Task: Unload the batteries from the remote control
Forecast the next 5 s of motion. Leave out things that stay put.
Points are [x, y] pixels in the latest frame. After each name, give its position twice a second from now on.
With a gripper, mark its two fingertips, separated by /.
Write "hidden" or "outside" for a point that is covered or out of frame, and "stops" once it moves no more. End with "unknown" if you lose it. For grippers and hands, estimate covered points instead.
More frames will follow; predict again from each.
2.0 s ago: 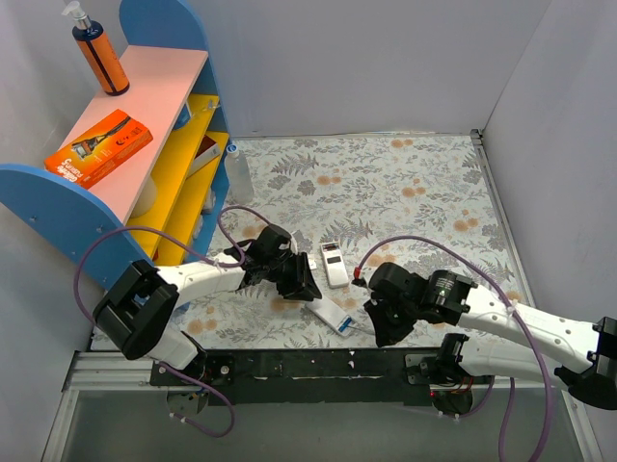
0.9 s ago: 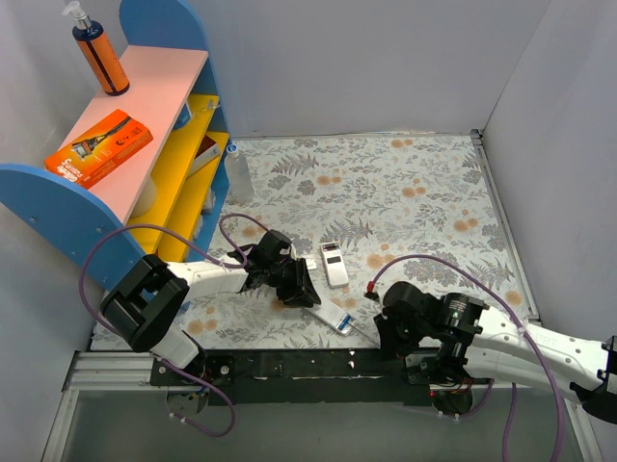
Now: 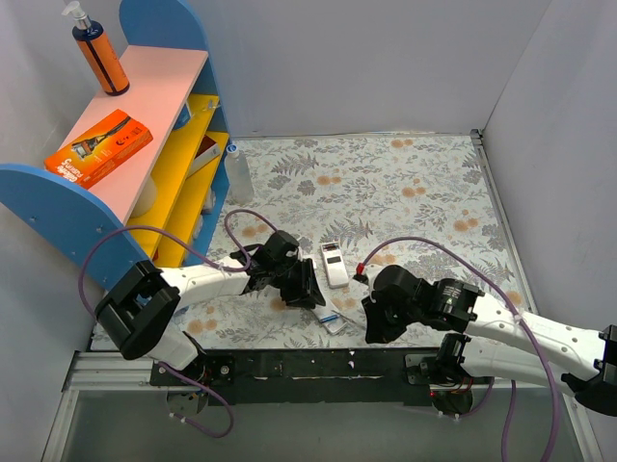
blue battery: [330, 319] [330, 319] [330, 319] [331, 314] [349, 307] [359, 304] [359, 304] hidden hidden [359, 304] [359, 304]
black battery: [331, 247] [331, 247] [331, 247] [331, 247] [331, 247] [331, 247] [331, 247] [331, 247] [327, 249] [321, 258] [321, 258]
thin clear screwdriver: [359, 324] [351, 332] [351, 335] [356, 325] [360, 304] [370, 291] [363, 286] [347, 305] hidden [361, 289] [343, 257]
robot's left gripper: [315, 306]/[325, 303] [310, 302]/[321, 299] [303, 299]/[317, 295] [302, 297]/[316, 293] [301, 299]/[315, 295] [300, 299]/[315, 295] [301, 255]/[317, 249] [313, 235]/[328, 230] [319, 238]/[333, 233] [320, 249]/[333, 244] [312, 244]/[325, 239]
robot's right gripper: [368, 338]/[369, 337] [363, 346]/[364, 345] [368, 348]/[369, 347] [364, 338]/[365, 337] [374, 321]/[375, 319] [387, 315]/[389, 314] [368, 296]/[370, 295] [340, 304]/[342, 303] [353, 306]/[354, 305] [370, 303]/[371, 302] [360, 276]/[362, 275]

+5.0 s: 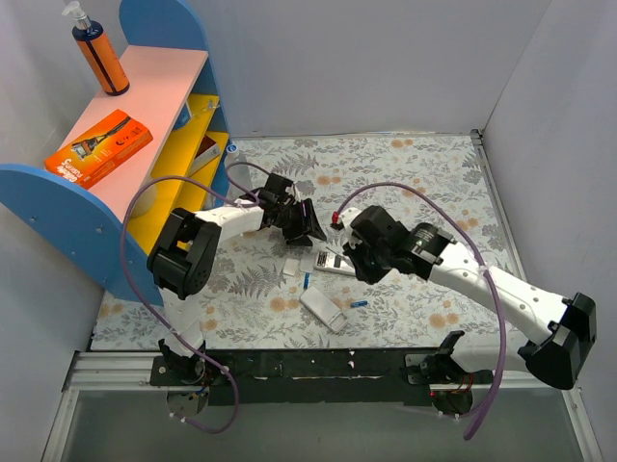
black battery: [321, 258] [321, 258] [321, 258] [321, 258] [321, 258] hidden hidden hidden [319, 262] [317, 263] [311, 266]
thin clear screwdriver: [343, 257] [332, 249] hidden hidden hidden hidden hidden hidden hidden hidden hidden
robot's left gripper: [312, 244]/[325, 239] [310, 246]/[320, 241] [311, 247]/[317, 242] [311, 250]/[316, 247] [312, 252]/[316, 249] stops
robot's right gripper: [360, 275]/[362, 274] [356, 263]/[357, 261] [355, 258]/[356, 256] [355, 258]/[356, 256] [354, 258]/[355, 256] [352, 262]/[352, 260] [348, 263]/[348, 261] [357, 278]/[358, 276] [354, 275]/[355, 273] [351, 271]/[352, 270] [349, 268]/[350, 266]

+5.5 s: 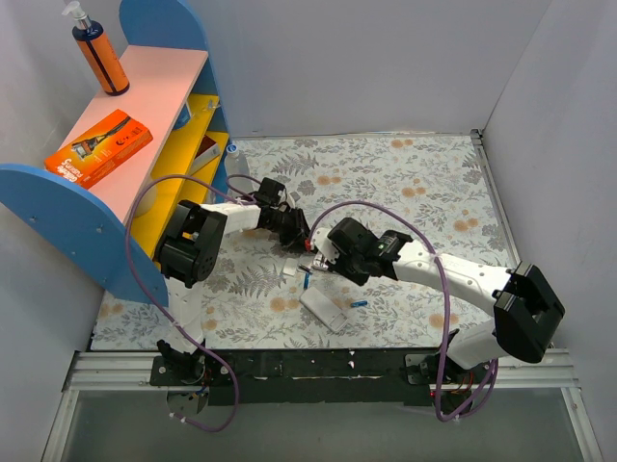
white remote with black label: [337, 265] [338, 266] [339, 266] [346, 268] [349, 269] stops
black battery: [323, 263] [325, 268] [330, 273] [347, 278] [359, 279] stops
robot's left gripper: [315, 250]/[319, 248] [314, 252]/[320, 248] [325, 261]/[331, 258] [340, 275]/[346, 272] [347, 254]/[353, 250] [345, 259]/[350, 256] stops
robot's right gripper: [351, 275]/[352, 274] [367, 284]/[368, 283] [380, 276]/[381, 275] [381, 267]/[382, 266] [385, 294]/[386, 293] [387, 304]/[388, 303] [386, 310]/[387, 309] [385, 315]/[387, 315] [386, 320]/[388, 320] [379, 308]/[381, 307] [377, 309]/[379, 308]

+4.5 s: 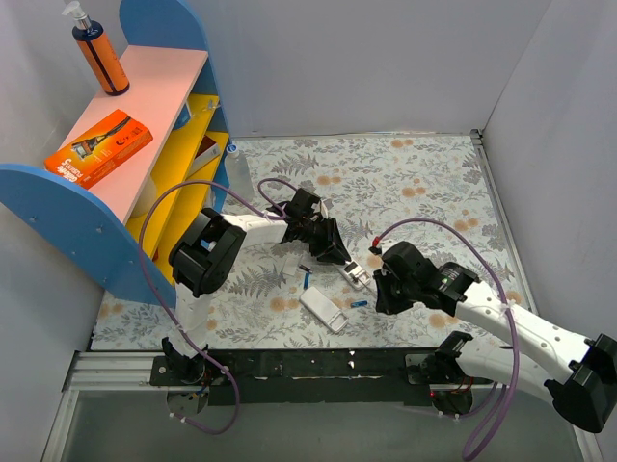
black battery: [362, 279] [361, 280] [357, 296] stops
thin clear screwdriver: [374, 293] [372, 294] [371, 300] [380, 297] [377, 271] hidden hidden [388, 271] stops
robot's left gripper: [344, 263]/[349, 260] [344, 263]/[349, 260] [344, 263]/[349, 260] [344, 262]/[350, 259] [322, 236]/[349, 226] [290, 248]/[319, 241] [283, 259]/[313, 253] [281, 261]/[307, 256] [288, 253]/[304, 250] [294, 251]/[302, 251] [297, 252]/[305, 251]
robot's right gripper: [379, 307]/[381, 306] [377, 309]/[379, 309] [372, 312]/[373, 311] [379, 305]/[381, 305] [383, 292]/[385, 291] [392, 268]/[394, 267] [390, 272]/[393, 272] [386, 277]/[393, 276] [375, 265]/[385, 263] [370, 256]/[380, 254] [371, 256]/[380, 254]

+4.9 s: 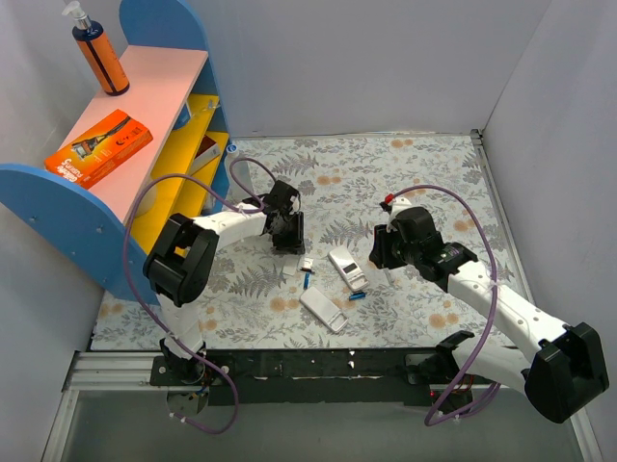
black battery: [307, 270] [307, 270] [307, 270] [307, 270] [307, 270] [309, 256] [310, 252] [312, 256] [313, 260] [314, 262] [315, 268]
robot's left gripper: [297, 252]/[304, 251] [299, 252]/[306, 252] [302, 254]/[307, 254] [300, 254]/[306, 254] [297, 256]/[301, 256] [295, 247]/[297, 247] [299, 237]/[301, 237] [303, 242]/[304, 243] [304, 246]/[306, 246] [305, 247]/[306, 247] [296, 245]/[297, 245]
robot's right gripper: [371, 256]/[380, 254] [371, 256]/[380, 254] [372, 259]/[381, 257] [372, 260]/[381, 258] [372, 261]/[381, 258] [372, 261]/[382, 258] [355, 261]/[364, 258] [322, 259]/[331, 255] [316, 263]/[325, 258] [313, 263]/[321, 258] [319, 267]/[319, 267]

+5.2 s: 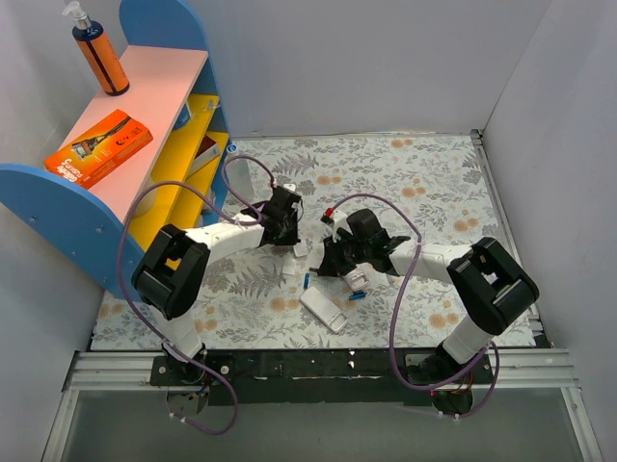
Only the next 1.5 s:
robot's left gripper: [292, 240]/[294, 240] [287, 235]/[312, 235] [285, 215]/[317, 215] [278, 238]/[306, 239]
robot's right gripper: [319, 271]/[320, 271] [325, 269]/[338, 262] [352, 251]/[379, 241] [368, 253]/[397, 250]

